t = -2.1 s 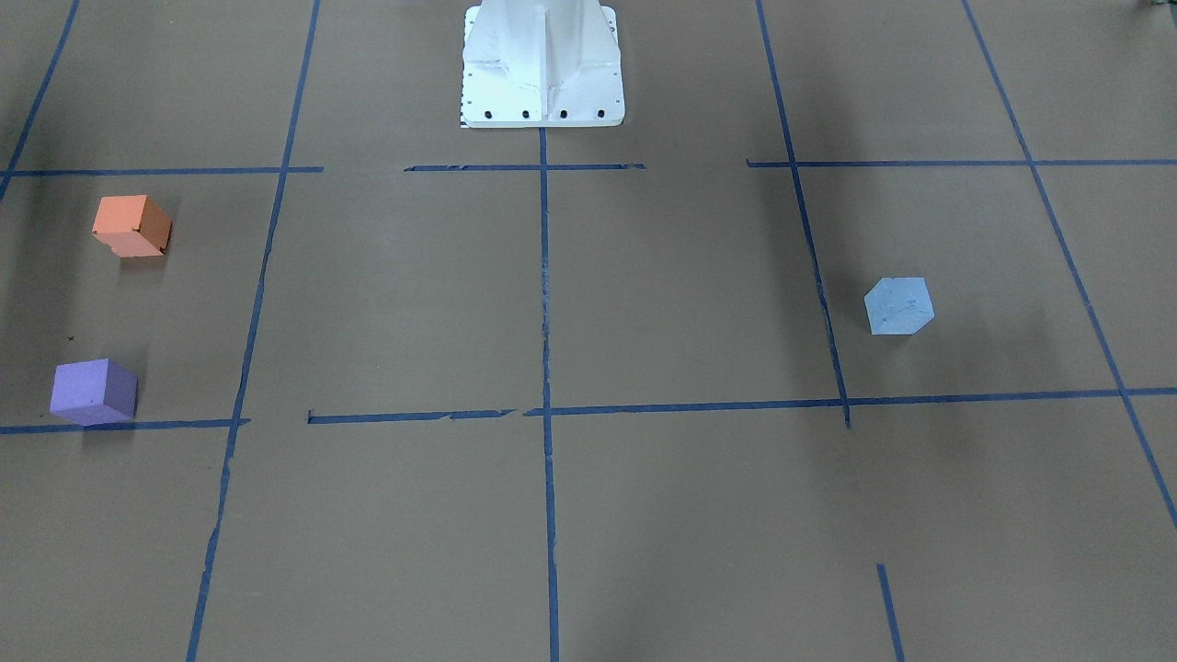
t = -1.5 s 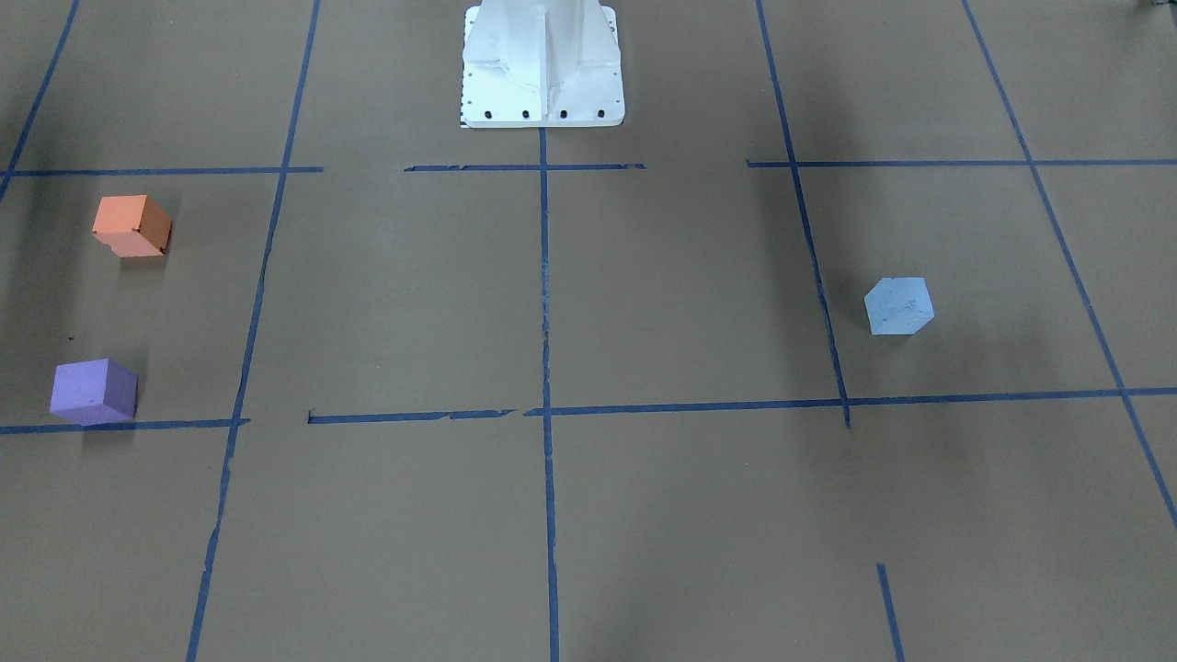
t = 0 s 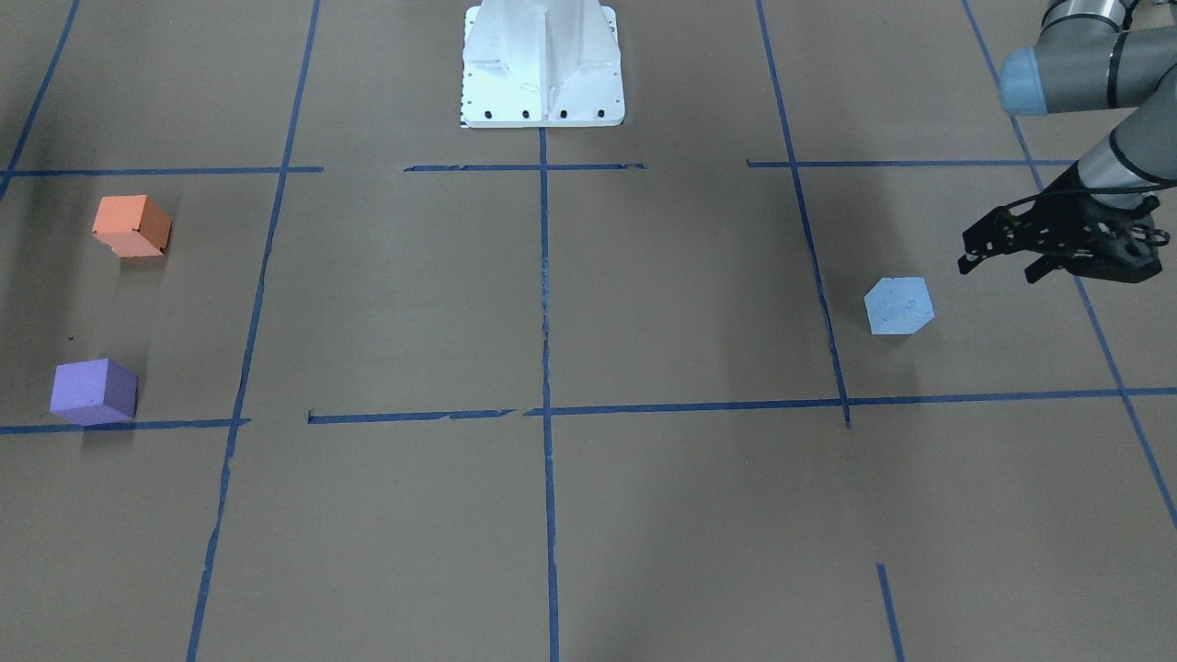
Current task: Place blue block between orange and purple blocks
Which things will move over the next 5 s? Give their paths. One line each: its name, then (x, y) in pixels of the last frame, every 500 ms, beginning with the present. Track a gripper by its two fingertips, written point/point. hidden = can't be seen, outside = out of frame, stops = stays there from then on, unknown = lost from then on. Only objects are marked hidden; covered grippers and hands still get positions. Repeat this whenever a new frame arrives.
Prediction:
light blue block: (899, 305) (899, 305) (899, 305) (865, 311) (811, 317) (658, 306) (562, 301) stops
robot's left gripper: (1001, 274)/(939, 269) (932, 289)/(873, 289) (921, 298)/(863, 299) (899, 300)/(861, 300) (797, 303)/(755, 304) (642, 286)/(601, 287) (577, 292)/(538, 293) (585, 292)/(527, 294) (656, 277)/(586, 278) (898, 271)/(818, 259) (1152, 245)/(1065, 236)
robot's right gripper: outside outside outside outside outside outside outside outside outside outside (87, 270)/(10, 291)

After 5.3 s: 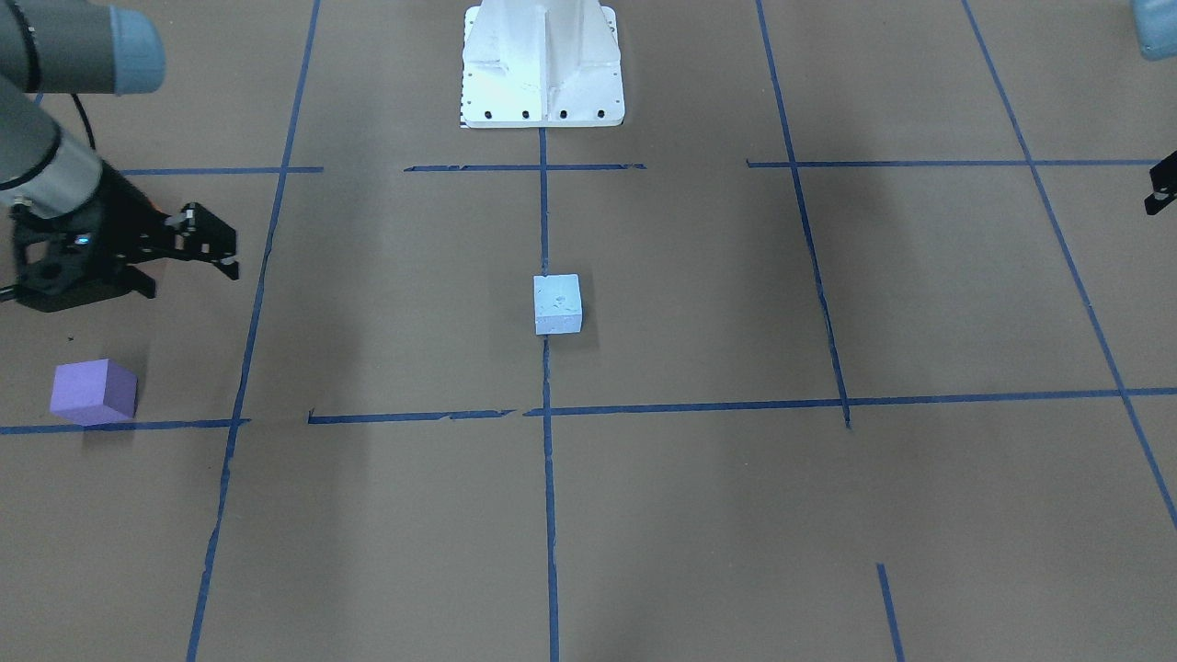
light blue block: (557, 303) (557, 303) (557, 303) (557, 303) (557, 303) (557, 303) (554, 306) (547, 313) (540, 321) (309, 330) (167, 321)
robot's left gripper: outside/(1156, 201) outside stops
robot's right gripper: (238, 271)/(164, 289) (450, 247)/(380, 260) (573, 272)/(506, 277) (596, 280)/(531, 284) (585, 291)/(522, 294) (583, 295)/(521, 299) (587, 297)/(532, 301) (585, 298)/(542, 302) (549, 319)/(507, 321) (344, 323)/(298, 332) (170, 304)/(125, 314)

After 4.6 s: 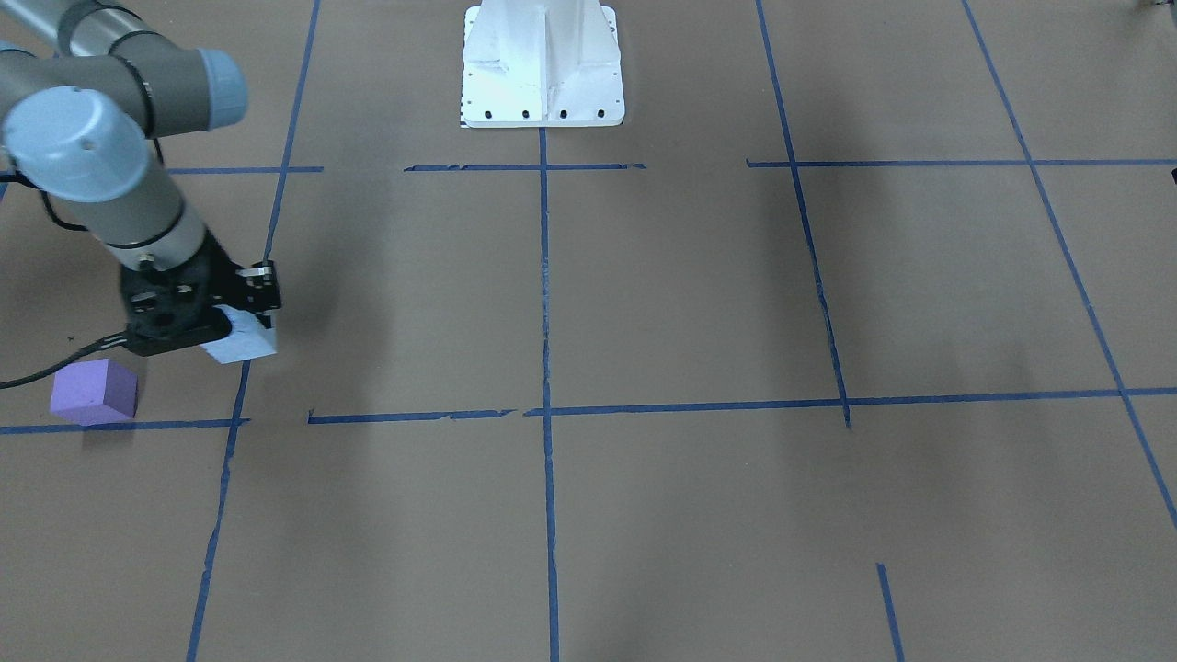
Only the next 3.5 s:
light blue block: (239, 333) (141, 316) (133, 310) (138, 306) stops
robot's right gripper: (277, 320)/(231, 330) (156, 298)/(112, 308) (143, 293)/(101, 296) (157, 293)/(116, 296) (159, 284)/(94, 292) (52, 283)/outside outside outside

